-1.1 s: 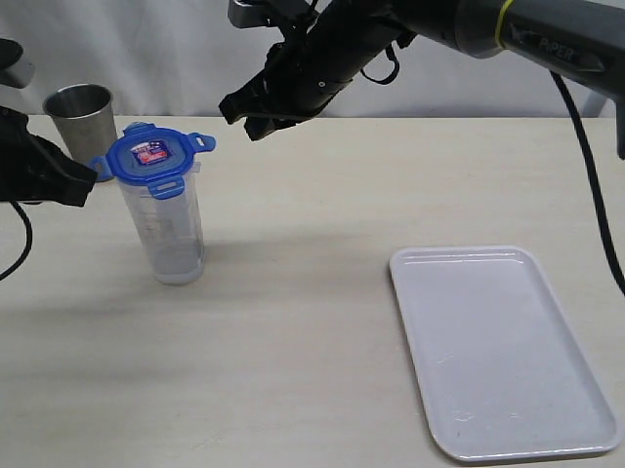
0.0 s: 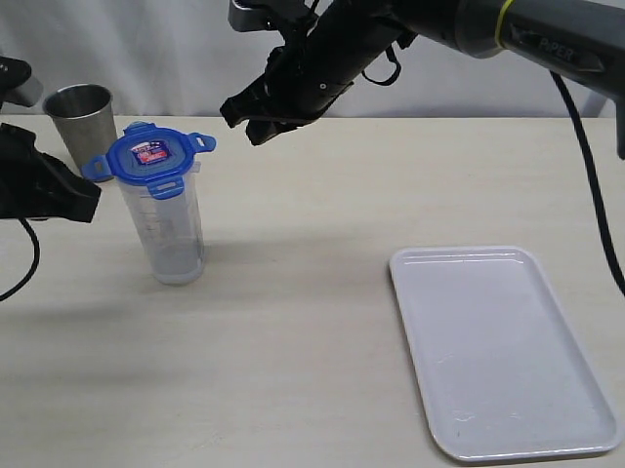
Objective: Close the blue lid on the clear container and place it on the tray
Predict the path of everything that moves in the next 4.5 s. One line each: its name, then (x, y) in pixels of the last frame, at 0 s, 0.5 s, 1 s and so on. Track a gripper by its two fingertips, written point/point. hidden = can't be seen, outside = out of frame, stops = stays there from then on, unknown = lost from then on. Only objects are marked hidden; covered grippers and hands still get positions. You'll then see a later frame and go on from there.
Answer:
left gripper: (91, 220)/(100, 190) (91, 209)/(96, 181) (89, 212)/(100, 183) (90, 206)/(96, 180) (94, 202)/(99, 180) (103, 198)/(107, 175) stops
right gripper: (227, 120)/(254, 142) (231, 130)/(259, 151) (224, 82)/(254, 96) (205, 81)/(234, 95) (186, 99)/(212, 115) (183, 124)/(209, 141) (190, 142)/(216, 163) (209, 147)/(241, 161) (203, 140)/(234, 157) (191, 131)/(218, 155)

